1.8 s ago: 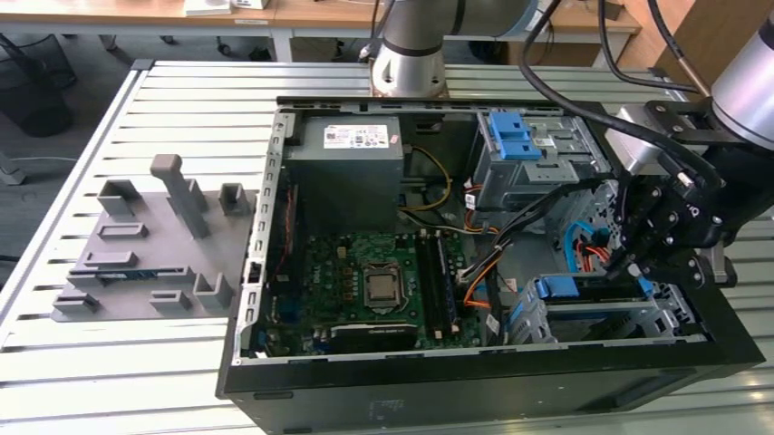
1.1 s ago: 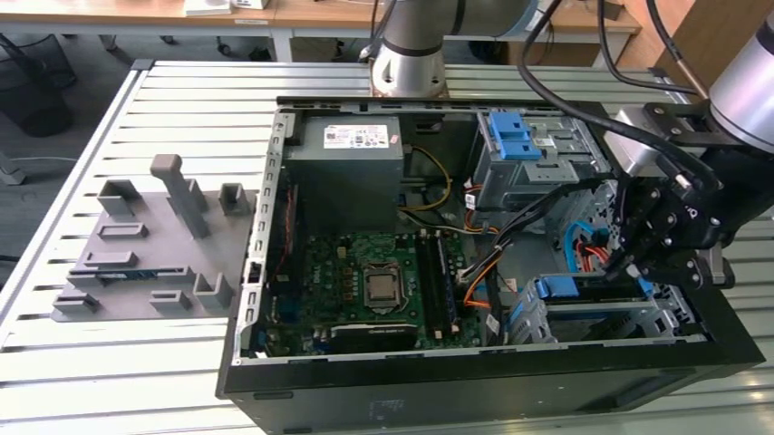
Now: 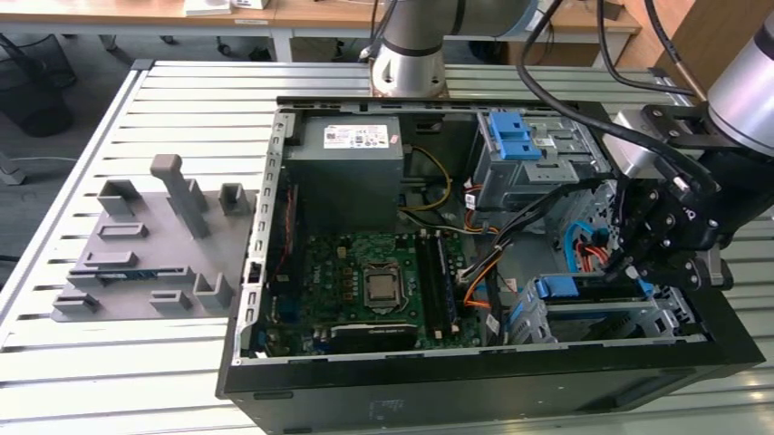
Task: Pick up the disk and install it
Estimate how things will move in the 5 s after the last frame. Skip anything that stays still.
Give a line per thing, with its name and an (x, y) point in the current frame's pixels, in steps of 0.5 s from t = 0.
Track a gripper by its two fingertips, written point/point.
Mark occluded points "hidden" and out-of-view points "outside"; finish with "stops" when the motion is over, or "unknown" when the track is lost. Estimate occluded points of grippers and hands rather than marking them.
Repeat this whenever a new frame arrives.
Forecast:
gripper: (615, 272)/(618, 278) (615, 267)/(621, 279) (619, 263)/(625, 276) (621, 267)/(623, 271) (622, 269)/(622, 269) (623, 268)/(623, 269) (622, 268)/(623, 269) (624, 267)/(624, 267) (625, 264)/(625, 264) (617, 264)/(617, 265) (619, 261)/(619, 261)

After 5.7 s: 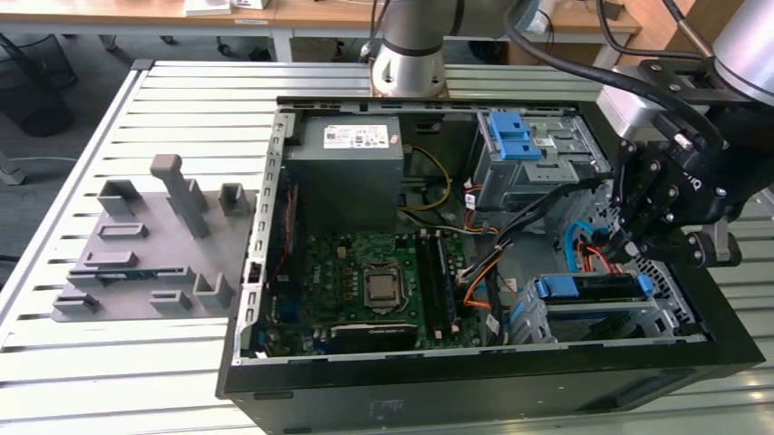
gripper: (617, 256)/(618, 257) (613, 255)/(613, 255) (611, 247)/(612, 248) (611, 240)/(611, 241) (610, 240)/(611, 241) (610, 240)/(611, 241) (611, 241)/(611, 241) (608, 236)/(610, 240) (603, 227)/(607, 234) (601, 222)/(607, 234) (598, 220)/(604, 233)

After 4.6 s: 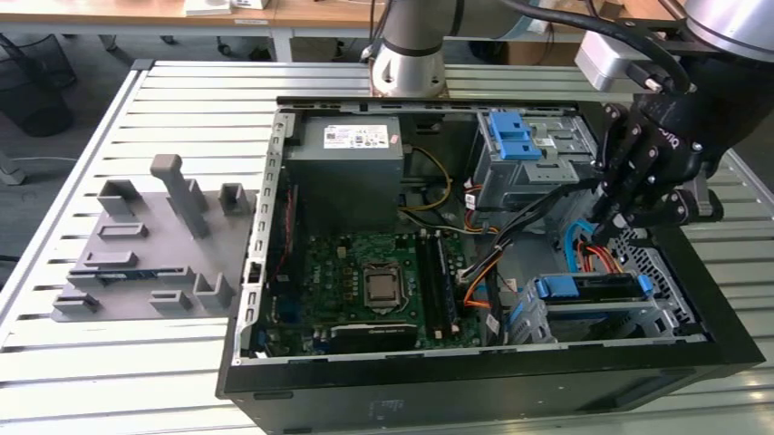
gripper: (600, 221)/(607, 234) (597, 220)/(603, 233) (594, 224)/(600, 237) (593, 229)/(599, 241) (595, 230)/(602, 243) (596, 232)/(603, 244) (597, 233)/(603, 245) (598, 237)/(601, 242) (595, 232)/(598, 237) (597, 237)/(600, 242) (598, 248)/(601, 254)

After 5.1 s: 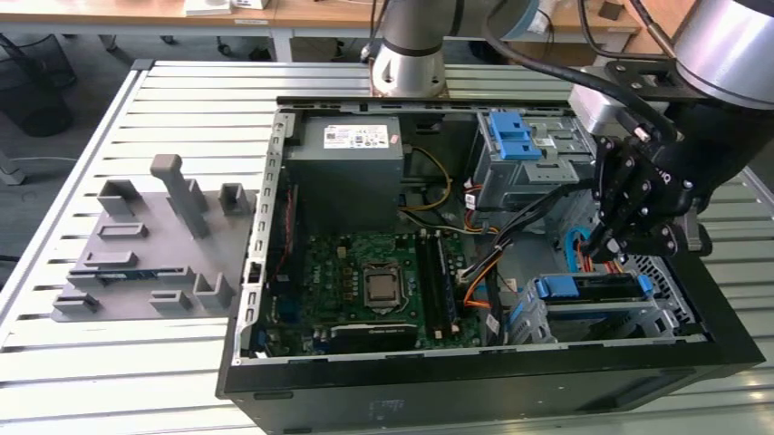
gripper: (598, 250)/(601, 256) (597, 252)/(600, 258) (597, 255)/(600, 261) (597, 260)/(600, 266) (597, 261)/(599, 267) (597, 265)/(600, 271) stops

